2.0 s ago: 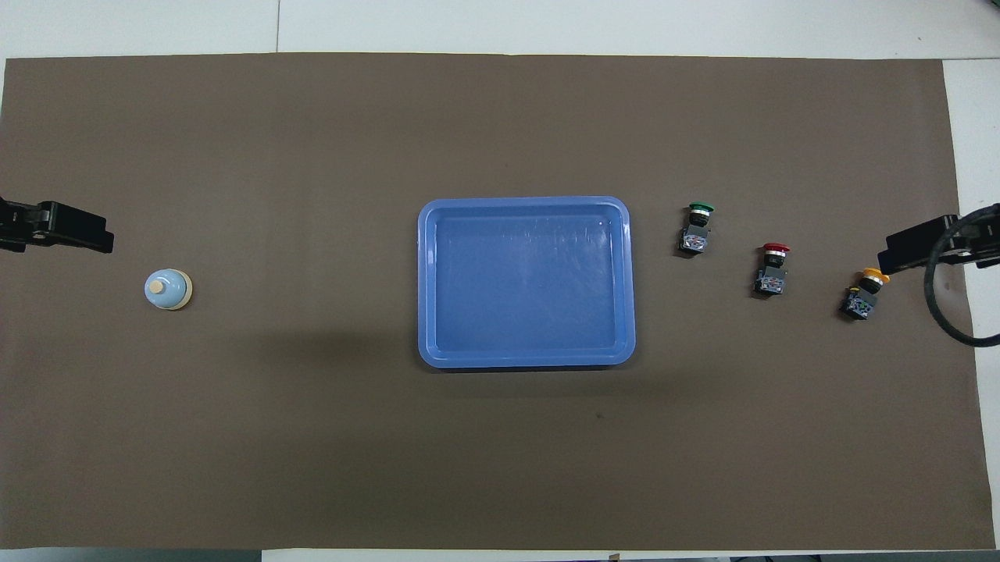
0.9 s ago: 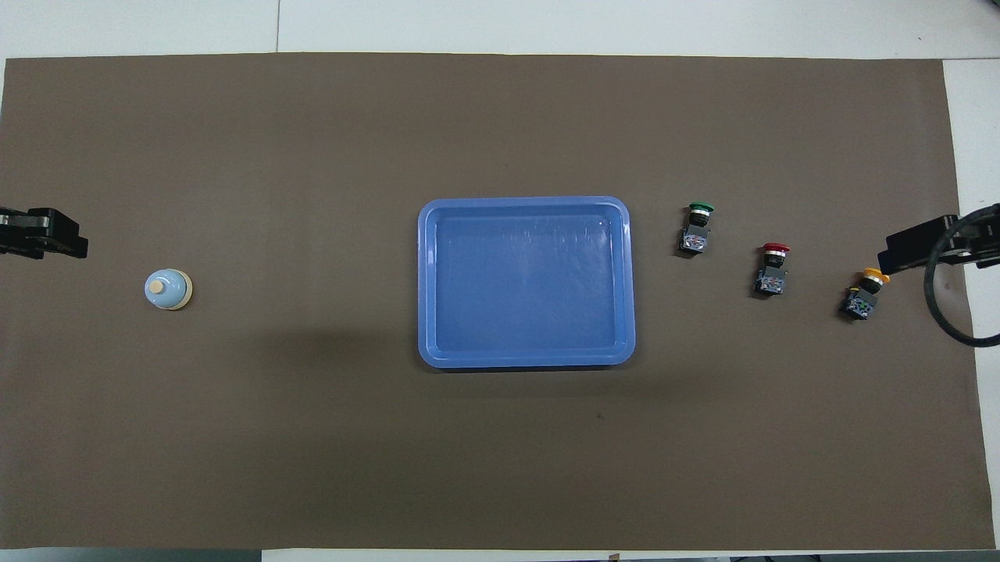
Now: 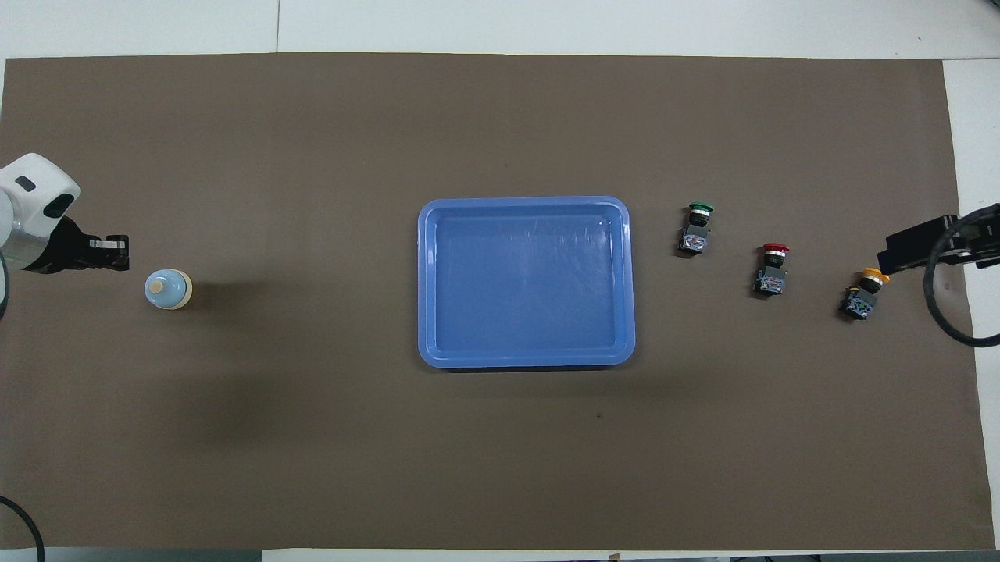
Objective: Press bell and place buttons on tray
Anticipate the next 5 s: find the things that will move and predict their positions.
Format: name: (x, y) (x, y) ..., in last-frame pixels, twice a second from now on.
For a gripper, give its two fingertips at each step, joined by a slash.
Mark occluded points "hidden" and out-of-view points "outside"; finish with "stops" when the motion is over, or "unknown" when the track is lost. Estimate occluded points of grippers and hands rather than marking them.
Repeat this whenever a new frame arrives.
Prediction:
robot's left gripper: (121, 261)/(120, 261) (143, 281)/(142, 281) (151, 283)/(151, 283) (116, 269)/(92, 270) (123, 278)/(46, 282) (130, 276)/(54, 281) (131, 273)/(54, 277) (137, 268)/(59, 272) (135, 267)/(57, 271) (128, 265)/(48, 269) (127, 266)/(48, 269)
robot's right gripper: (979, 256)/(888, 262) (979, 256)/(888, 262) (982, 256)/(891, 262) (985, 262)/(894, 268) (890, 260)/(811, 266) (769, 248)/(708, 248) (729, 247)/(674, 243) (725, 237)/(675, 233) (706, 235)/(683, 233) (666, 228)/(640, 227) (607, 259)/(582, 257)

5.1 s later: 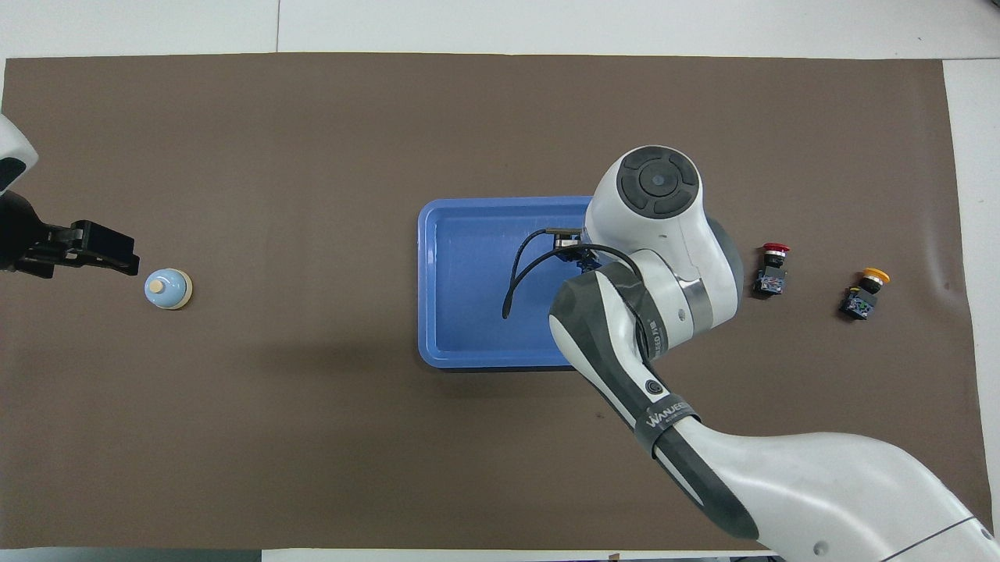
red push button: (772, 270) (772, 270) (772, 270) hidden (772, 270) (772, 270) (764, 266) hidden hidden hidden (530, 281)
robot's right gripper: (607, 262)/(582, 259) (596, 284)/(572, 282) (620, 282)/(567, 271) (738, 240)/(676, 229) (815, 245)/(758, 240) (798, 270)/(746, 265) (774, 281)/(751, 279) (708, 248)/(682, 247) (560, 288)/(534, 287) (539, 293)/(516, 292) (567, 283)/(518, 275)

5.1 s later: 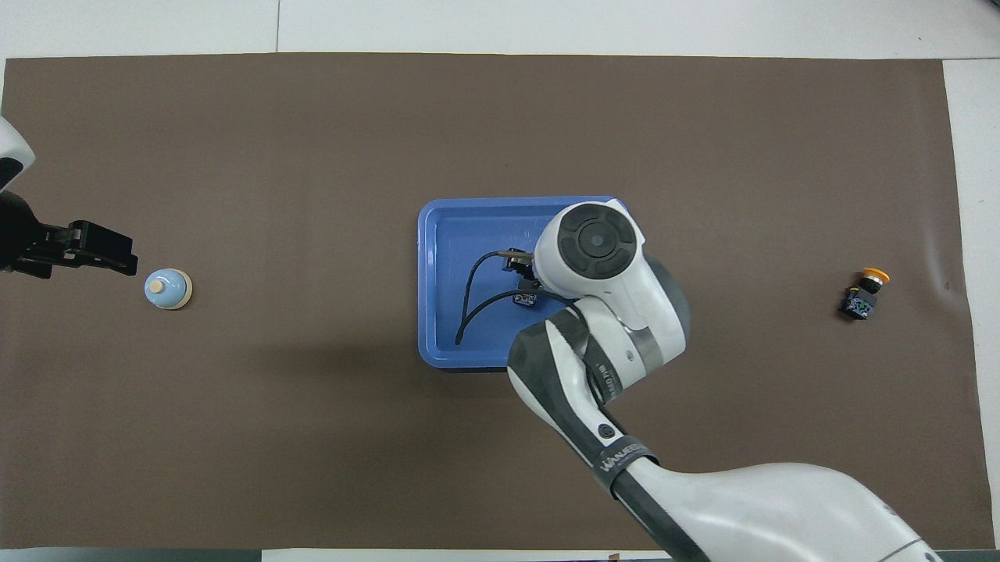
yellow push button: (864, 293) hidden (864, 293) (864, 293) (864, 293) (863, 293) (852, 287) (773, 248) hidden hidden hidden
robot's right gripper: (582, 277)/(527, 266) (738, 233)/(677, 222) (881, 239)/(820, 225) (890, 277)/(835, 257) (898, 306)/(845, 283) (887, 309)/(846, 291) (863, 299)/(841, 290) (775, 256)/(750, 248) (578, 279)/(552, 271) (503, 286)/(479, 281) (492, 289)/(469, 286)

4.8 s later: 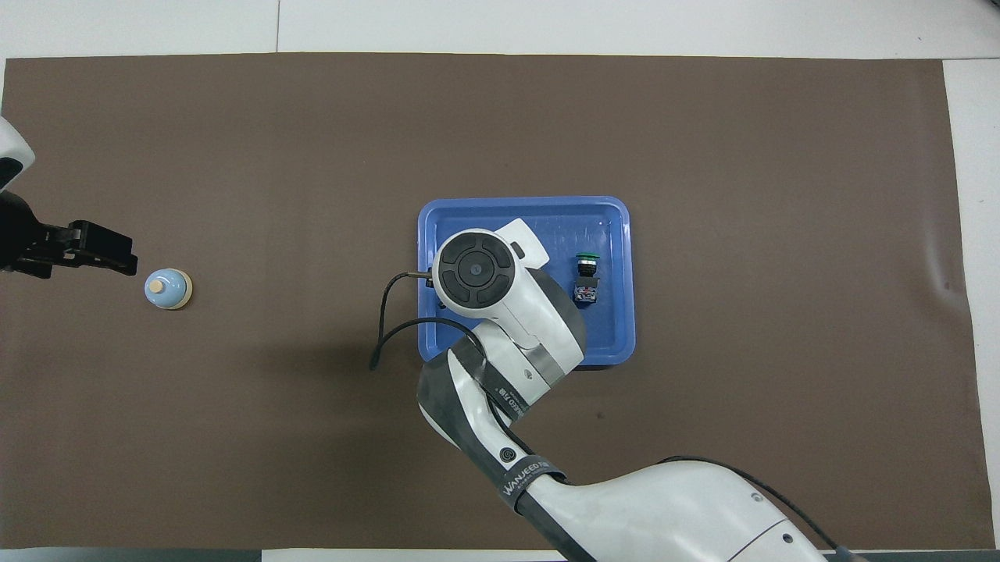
robot's left gripper: (125, 266)/(45, 269) (125, 266)/(45, 270) (125, 266)/(45, 270) (125, 266)/(45, 270) (124, 262)/(47, 266) (69, 265)/(58, 266) (121, 261)/(121, 261) (145, 277)/(145, 277) (154, 285)/(154, 285) (149, 262)/(125, 264) (130, 283)/(55, 287)
robot's right gripper: (490, 288)/(466, 285) (494, 291)/(470, 288) (506, 294)/(450, 286) (687, 216)/(620, 207) (884, 230)/(807, 234) (970, 265)/(882, 275) (963, 259)/(874, 276) outside/(910, 265) outside/(912, 268) (993, 255)/(901, 268) (993, 256)/(902, 268)

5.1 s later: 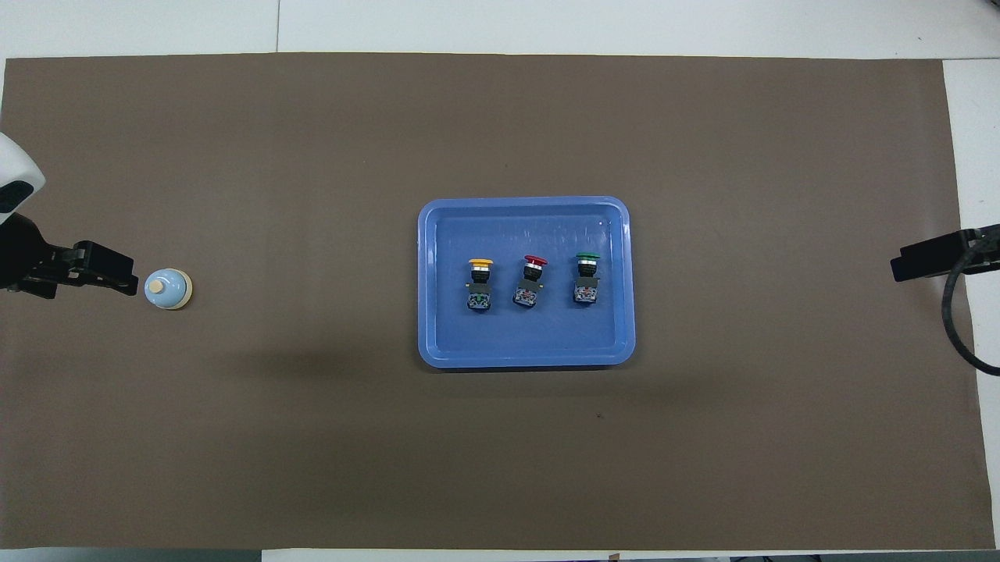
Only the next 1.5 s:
robot's left gripper: (127, 286)/(50, 290) (132, 275)/(55, 279) (140, 273)/(64, 275) (136, 268)/(58, 270)

